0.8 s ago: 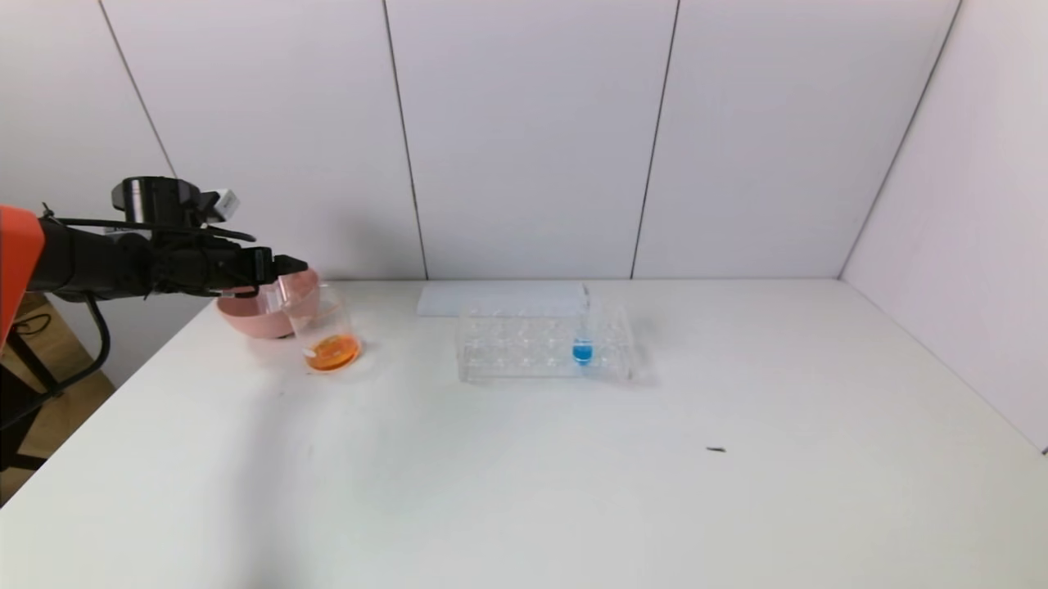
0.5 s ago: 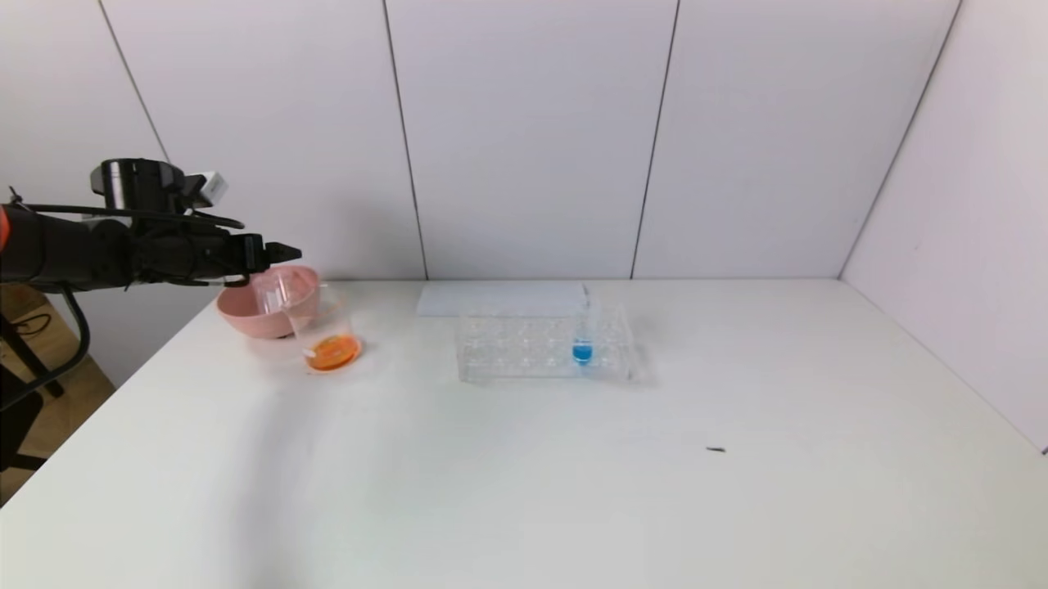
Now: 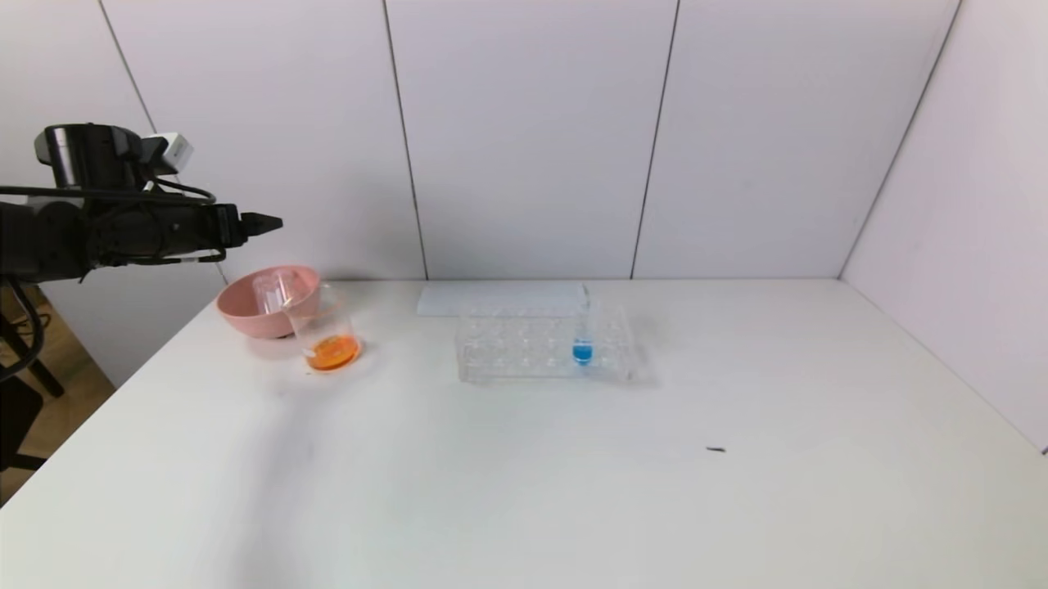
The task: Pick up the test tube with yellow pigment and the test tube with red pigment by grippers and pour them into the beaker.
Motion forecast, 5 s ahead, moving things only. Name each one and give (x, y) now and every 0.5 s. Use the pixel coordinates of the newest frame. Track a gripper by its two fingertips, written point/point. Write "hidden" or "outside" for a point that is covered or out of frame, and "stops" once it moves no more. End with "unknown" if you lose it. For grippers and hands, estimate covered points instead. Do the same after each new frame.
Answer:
robot's left gripper: (213, 230)/(275, 225) (191, 217)/(259, 213) (146, 232)/(228, 232) (138, 263)/(231, 276) (10, 360)/(121, 388) outside/(3, 507) outside outside outside outside outside

